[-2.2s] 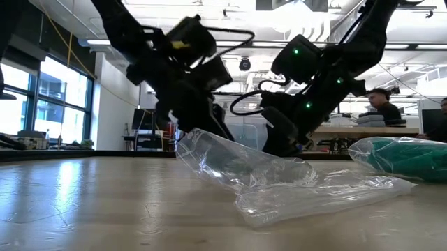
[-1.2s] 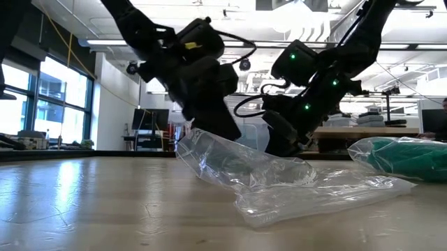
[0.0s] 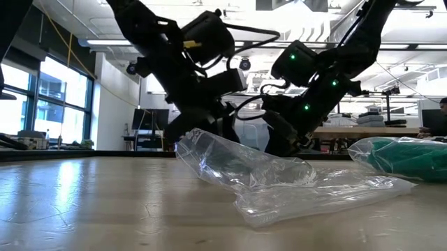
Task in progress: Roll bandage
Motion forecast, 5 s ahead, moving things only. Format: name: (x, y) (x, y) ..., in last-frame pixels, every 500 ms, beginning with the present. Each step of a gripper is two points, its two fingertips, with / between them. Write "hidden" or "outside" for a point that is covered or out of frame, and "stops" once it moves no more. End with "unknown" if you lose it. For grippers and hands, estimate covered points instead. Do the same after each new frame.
clear plastic zip bag: (288, 180) (299, 188) (301, 189) (302, 189) (303, 189) (304, 190) (306, 190) (309, 190) stops
green bandage: (244, 166) (242, 165) (240, 154) (240, 152) (241, 157) (241, 161) (244, 162) (248, 161) stops
robot's left gripper: (238, 163)/(230, 172) (222, 159)/(218, 158) (229, 154)/(225, 152) (234, 150)/(231, 148) (235, 156)/(228, 149) (227, 147)/(209, 152) (238, 142)/(229, 153) (234, 163)/(225, 166) (239, 160)/(230, 160) (243, 156)/(233, 153) (254, 131)/(243, 130)
robot's right gripper: (267, 182)/(271, 181) (263, 182)/(265, 180) (253, 170)/(256, 168) (251, 172)/(255, 171) (251, 174)/(253, 174) (251, 175)/(254, 175) (251, 176)/(254, 176) (254, 179)/(256, 179) stops

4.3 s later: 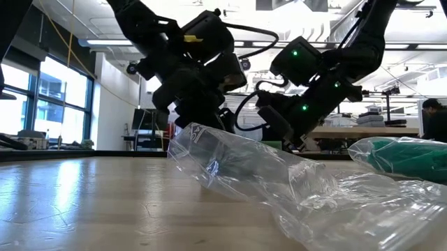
robot's left gripper: (242, 159)/(232, 156) (249, 149)/(238, 147) (252, 129)/(241, 133) (251, 154)/(246, 169) (234, 174)/(228, 177) (233, 145)/(231, 145) (228, 121)/(225, 121) (219, 139)/(210, 145) (227, 151)/(215, 159) (223, 165)/(214, 170) (234, 154)/(230, 151)
robot's right gripper: (255, 180)/(257, 180) (255, 181)/(257, 181) (255, 181)/(257, 181) (255, 181)/(257, 181) (251, 180)/(253, 181) (247, 175)/(249, 176) (254, 170)/(259, 170) (251, 150)/(252, 152) (256, 159)/(258, 161) (263, 180)/(269, 180) (264, 182)/(270, 182)

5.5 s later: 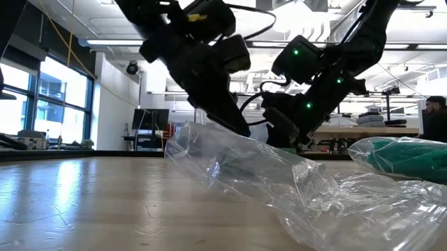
robot's left gripper: (248, 134)/(245, 130) (253, 154)/(247, 158) (254, 124)/(254, 123) (252, 153)/(252, 157) (252, 151)/(252, 149) (252, 150)/(253, 149) (246, 121)/(249, 117) (228, 109)/(231, 105) (220, 119)/(224, 116) stops
robot's right gripper: (265, 183)/(270, 182) (263, 182)/(268, 182) (263, 183)/(268, 183) (264, 184)/(268, 184) (267, 188)/(269, 190) (260, 178)/(265, 178) (260, 165)/(265, 165) (256, 129)/(258, 133) (256, 153)/(259, 154) (253, 135)/(255, 137) (259, 149)/(263, 149)

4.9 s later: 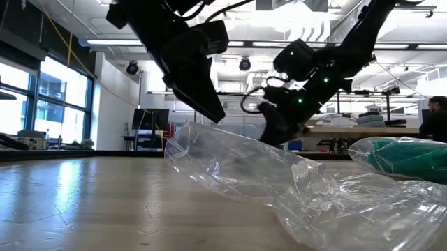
clear plastic zip bag: (313, 191) (313, 191) (313, 191) (313, 191) (312, 191) (310, 179) (297, 151) (271, 124) (246, 96) (256, 125) (266, 154)
robot's left gripper: (219, 119)/(222, 117) (214, 120)/(216, 119) (196, 121)/(198, 119) (203, 76)/(204, 58) (196, 39)/(195, 8) (215, 25)/outside outside (263, 24)/outside (254, 63)/(259, 44) (241, 96)/(243, 91) (162, 156)/(158, 157)
robot's right gripper: (257, 154)/(261, 154) (253, 122)/(256, 122) (266, 87)/(263, 91) outside outside/(438, 199) (443, 247)/(420, 237) (400, 78)/(400, 78) (299, 68)/(299, 68) (280, 47)/(280, 47) (272, 30)/(272, 30) (235, 154)/(235, 154)

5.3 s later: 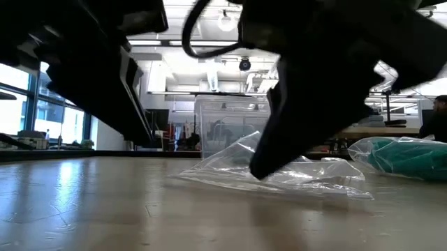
clear plastic zip bag: (272, 171) (277, 149) (298, 132) (303, 161) (301, 171) (293, 173) (281, 147) (271, 115) (290, 123) (273, 129) (276, 127)
robot's left gripper: (151, 140)/(148, 142) (163, 124)/(159, 125) (228, 38)/(224, 35) (233, 57)/(231, 54) (234, 70)/(234, 66) (238, 70)/(238, 64) (245, 48)/(243, 44) (262, 86)/(263, 86) (261, 101)/(262, 101) (256, 116)/(256, 116) (260, 111)/(260, 111)
robot's right gripper: (256, 192)/(253, 183) (269, 198)/(269, 197) (277, 97)/(277, 97) (303, 160)/(295, 180) (371, 147)/(334, 145) (367, 241)/(358, 235) (345, 103)/(345, 103) (323, 81)/(323, 81) (325, 82)/(325, 82) (294, 90)/(286, 99) (293, 120)/(291, 122)

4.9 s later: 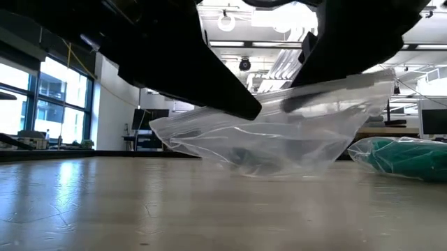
clear plastic zip bag: (276, 127) (278, 127) (264, 137) (271, 133) (272, 134) (266, 140) (263, 143) (262, 143) (261, 142) (268, 146) (267, 144)
robot's left gripper: (259, 113)/(259, 113) (261, 110)/(261, 110) (259, 112)/(259, 112) (261, 119)/(261, 119) (260, 120)/(260, 120) (259, 121)/(259, 121) (260, 120)/(260, 120) (261, 121)/(261, 120) (260, 123)/(260, 123) (240, 112)/(237, 107) (259, 118)/(262, 117)
robot's right gripper: (286, 121)/(283, 123) (268, 97)/(266, 107) (277, 134)/(277, 137) (269, 103)/(268, 105) (271, 136)/(269, 136) (265, 127)/(264, 128) (265, 128)/(263, 129) (272, 134)/(266, 135) (274, 135)/(273, 134) (291, 150)/(291, 150) (285, 143)/(285, 143)

